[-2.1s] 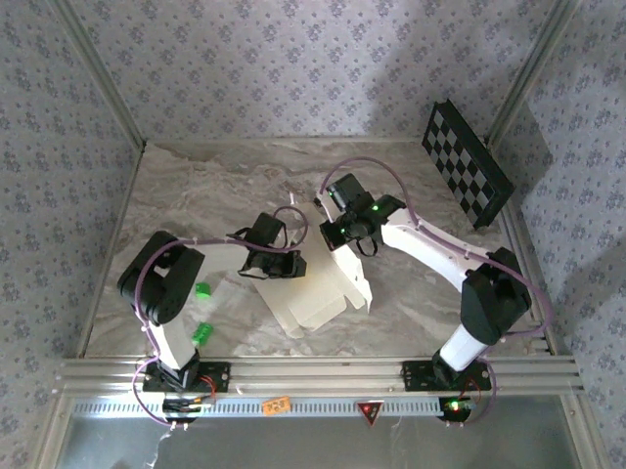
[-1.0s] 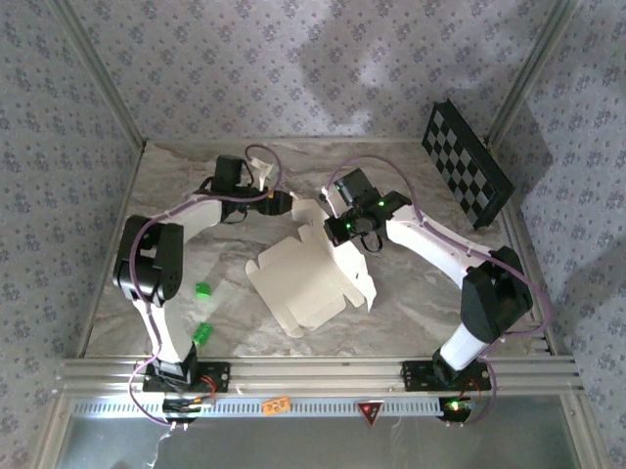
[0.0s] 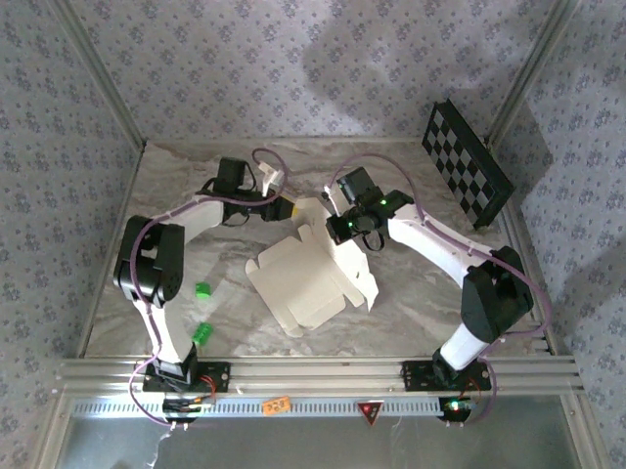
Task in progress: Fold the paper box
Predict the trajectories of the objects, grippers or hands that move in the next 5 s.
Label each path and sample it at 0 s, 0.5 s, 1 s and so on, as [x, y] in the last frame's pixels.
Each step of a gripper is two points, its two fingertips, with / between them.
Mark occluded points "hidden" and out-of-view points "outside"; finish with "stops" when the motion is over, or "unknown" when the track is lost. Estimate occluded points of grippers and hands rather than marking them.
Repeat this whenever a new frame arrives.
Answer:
lilac and cream paper box: [313, 270] [313, 269] [312, 269] [309, 270] [306, 273] [304, 277] stops
robot's left gripper: [293, 204]/[298, 208] [294, 201]/[296, 202] [293, 208]/[294, 208] [293, 216]/[293, 216] [287, 229]/[288, 230] [282, 237]/[282, 237] [281, 241]/[281, 241] [271, 225]/[282, 228] [280, 209]/[293, 214] [286, 217]/[294, 220] [287, 224]/[288, 225]
robot's right gripper: [332, 231]/[333, 230] [332, 230]/[333, 230] [335, 228]/[336, 228] [334, 229]/[335, 228] [328, 233]/[329, 232] [322, 237]/[323, 236] stops

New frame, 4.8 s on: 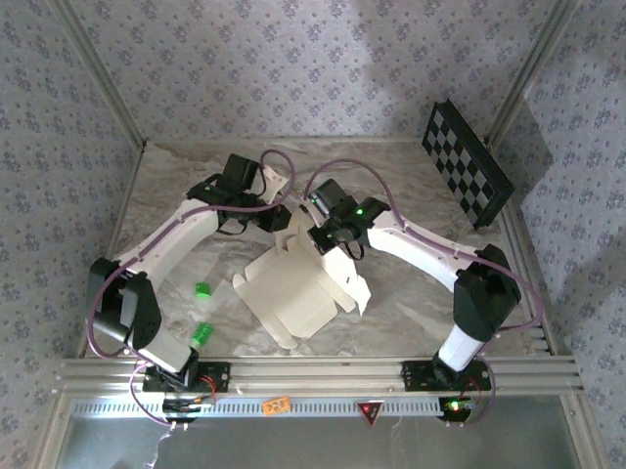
robot's left gripper: [287, 220]/[289, 221] [285, 230]/[286, 230] [280, 243]/[281, 243] [279, 245]/[280, 246] [262, 224]/[275, 231] [261, 237]/[268, 239] [269, 245]/[271, 246] [273, 244]/[275, 244] [290, 232]/[292, 232] [292, 235]/[294, 235] [290, 239]/[294, 239]
robot's right gripper: [320, 237]/[321, 236] [318, 244]/[326, 238] [309, 242]/[323, 233] [317, 248]/[327, 243] [315, 246]/[324, 242] [315, 246]/[324, 241] [315, 245]/[323, 241] [313, 250]/[321, 247] [319, 250]/[327, 250] stops

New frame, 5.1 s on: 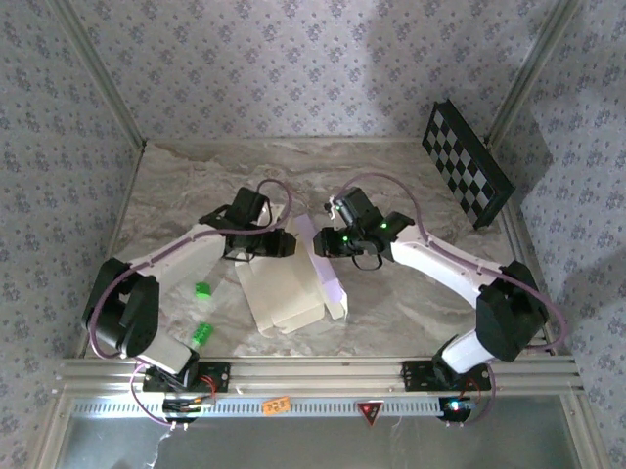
robot's left gripper: [287, 248]/[294, 248] [260, 232]/[272, 234] [260, 226]/[274, 232] [277, 227]/[287, 234] [290, 234]/[296, 240] [297, 232]/[298, 233] [301, 232]/[301, 232] [302, 232]/[302, 232] [284, 215]/[293, 223] [299, 214]/[306, 225] [315, 218]/[319, 229]

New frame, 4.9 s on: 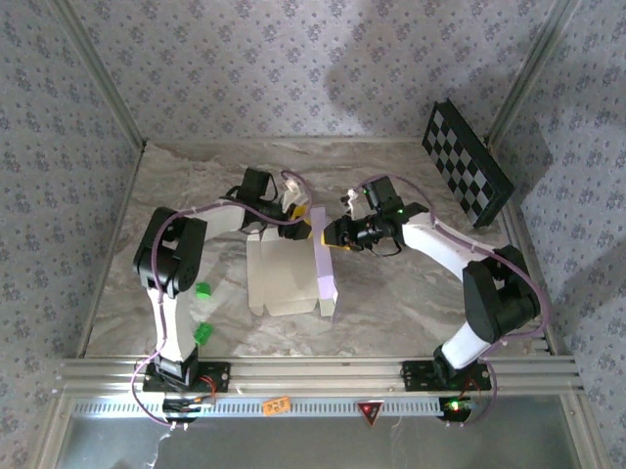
lilac and cream paper box: [292, 266] [297, 276] [306, 289] [309, 292] [309, 292] [308, 290] [307, 288] [306, 286] [307, 286] [312, 292] [305, 293]
robot's left gripper: [312, 216]/[317, 229] [312, 228]/[316, 239] [302, 244]/[309, 260] [300, 246]/[308, 268] [282, 239]/[294, 262] [264, 229]/[280, 245] [261, 210]/[276, 222] [286, 228]/[293, 242] [293, 236]/[297, 248] [291, 245]/[295, 255] [294, 243]/[296, 246]
robot's right gripper: [323, 242]/[332, 244] [326, 248]/[334, 250] [327, 258]/[335, 260] [328, 258]/[335, 260] [327, 253]/[334, 255] stops

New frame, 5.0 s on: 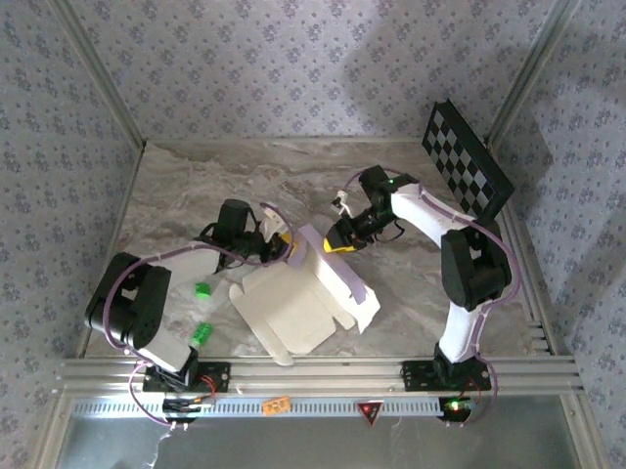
lilac and cream paper box: [305, 293] [290, 292] [303, 294] [315, 291] [307, 286] [303, 283] [303, 283] [304, 282] [305, 280] [309, 276] [309, 276]
robot's left gripper: [294, 243]/[296, 246] [299, 239]/[299, 240] [291, 244]/[291, 245] [289, 246]/[289, 246] [291, 241]/[296, 245] [294, 237]/[295, 237] [288, 237]/[297, 240] [282, 224]/[297, 230] [298, 218]/[308, 223] [302, 218]/[304, 219] [300, 218]/[304, 219]
robot's right gripper: [326, 250]/[332, 252] [323, 254]/[332, 256] [316, 249]/[326, 247] [325, 250]/[336, 248] [319, 251]/[329, 250] [318, 249]/[326, 249] [319, 248]/[326, 249] [325, 245]/[334, 247] [327, 239]/[338, 241] [321, 232]/[330, 234] [321, 231]/[330, 233]

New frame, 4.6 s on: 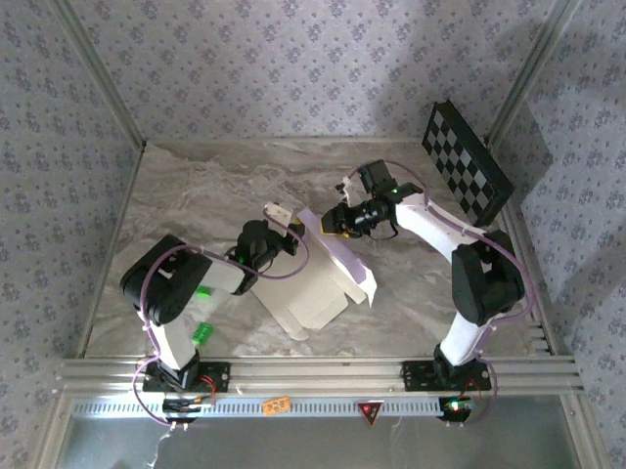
lilac and cream paper box: [310, 276] [308, 277] [306, 278] [311, 275] [322, 277] [321, 277] [320, 277] [320, 276] [320, 275] [318, 278] [305, 290]
robot's left gripper: [302, 218]/[304, 219] [298, 217]/[306, 220] [292, 229]/[306, 235] [299, 234]/[300, 234] [290, 236]/[297, 238] [276, 222]/[293, 227] [261, 194]/[287, 198] [293, 213]/[311, 216] [288, 222]/[304, 225] [266, 248]/[284, 249] [248, 263]/[269, 264]
robot's right gripper: [320, 231]/[329, 233] [320, 233]/[328, 235] [319, 234]/[327, 236] [319, 232]/[327, 234] [325, 228]/[336, 230] [356, 226]/[371, 228] [357, 248]/[376, 257] [350, 245]/[364, 256] [343, 236]/[357, 244] [322, 227]/[337, 230] [301, 240]/[318, 238]

